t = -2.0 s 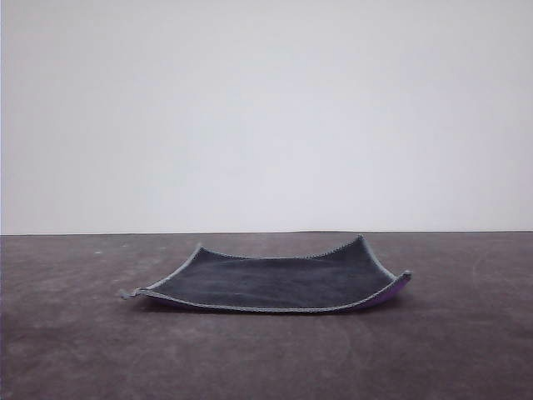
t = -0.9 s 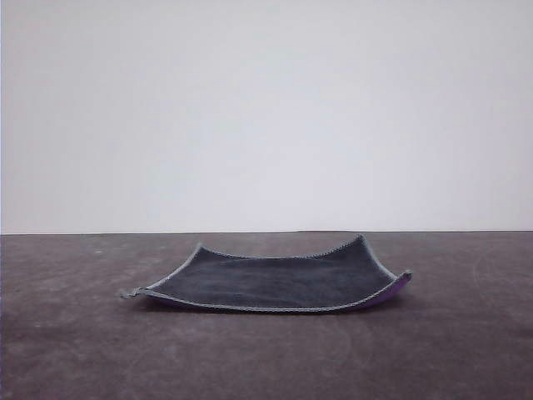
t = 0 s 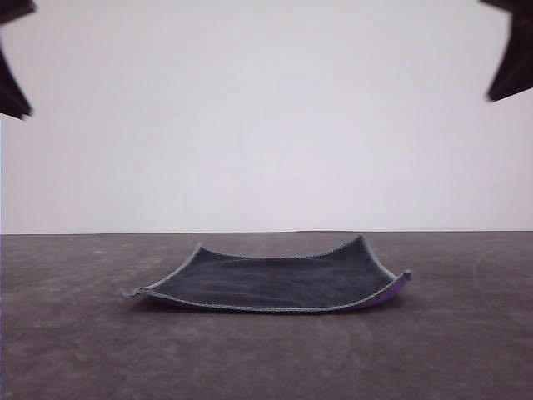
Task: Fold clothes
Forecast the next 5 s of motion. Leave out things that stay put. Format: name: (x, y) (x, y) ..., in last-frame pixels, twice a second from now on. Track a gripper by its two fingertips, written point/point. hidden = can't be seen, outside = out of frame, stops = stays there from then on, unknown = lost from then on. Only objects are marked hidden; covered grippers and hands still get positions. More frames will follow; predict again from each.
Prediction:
purple and grey cloth: (273, 281) (273, 281) (273, 281) (273, 281) (273, 281) (273, 281) (273, 281) (273, 281) (274, 277) (276, 271) (277, 265)
robot's left gripper: (24, 110)/(24, 110) (79, 169)/(81, 167) (68, 179)/(95, 159) (110, 182)/(133, 163) (171, 213)/(190, 198) (189, 249)/(209, 235) (202, 258)/(222, 245) (213, 257)/(213, 257) (209, 223)/(209, 223) (187, 207)/(187, 207) (187, 214)/(187, 214)
robot's right gripper: (487, 97)/(487, 97) (432, 174)/(432, 174) (416, 169)/(451, 186) (389, 170)/(420, 187) (353, 208)/(379, 223) (339, 239)/(365, 256) (327, 239)/(353, 253) (341, 245)/(341, 245) (342, 234)/(342, 234) (356, 219)/(357, 220) (368, 225)/(368, 225)

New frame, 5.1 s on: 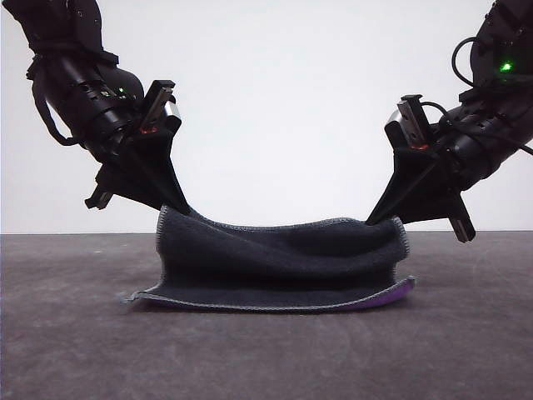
purple and grey cloth: (277, 264) (278, 269) (278, 278) (277, 287) (276, 288) (276, 288) (276, 288) (277, 288) (246, 287) (210, 285) (195, 281)
robot's left gripper: (187, 215)/(187, 215) (176, 225)/(191, 204) (175, 214)/(190, 187) (161, 212)/(178, 179) (108, 106)/(129, 89) (9, 70)/(36, 53) outside/(4, 123) outside/(19, 117) stops
robot's right gripper: (368, 225)/(368, 225) (360, 209)/(375, 238) (361, 195)/(377, 229) (360, 160)/(372, 197) (431, 76)/(452, 98) (473, 157)/(504, 174) (414, 255)/(444, 280) (360, 273)/(377, 294) (336, 273)/(336, 273) (216, 224)/(217, 225) (160, 230)/(186, 262)

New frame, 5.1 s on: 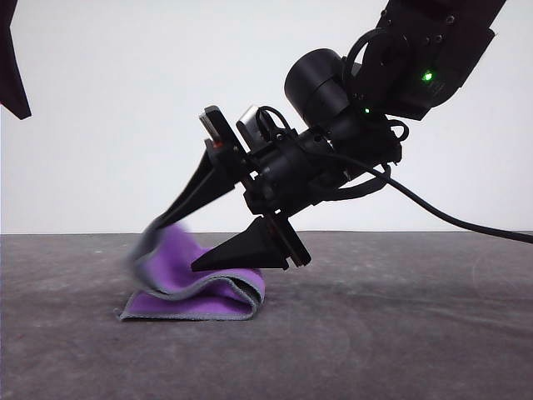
robot's left gripper: outside/(19, 117) outside/(20, 117) outside outside outside outside outside outside outside outside outside
robot's right gripper: (157, 226)/(184, 262) (155, 198)/(178, 236) (300, 109)/(326, 133) (461, 65)/(494, 73) outside outside outside outside outside stops

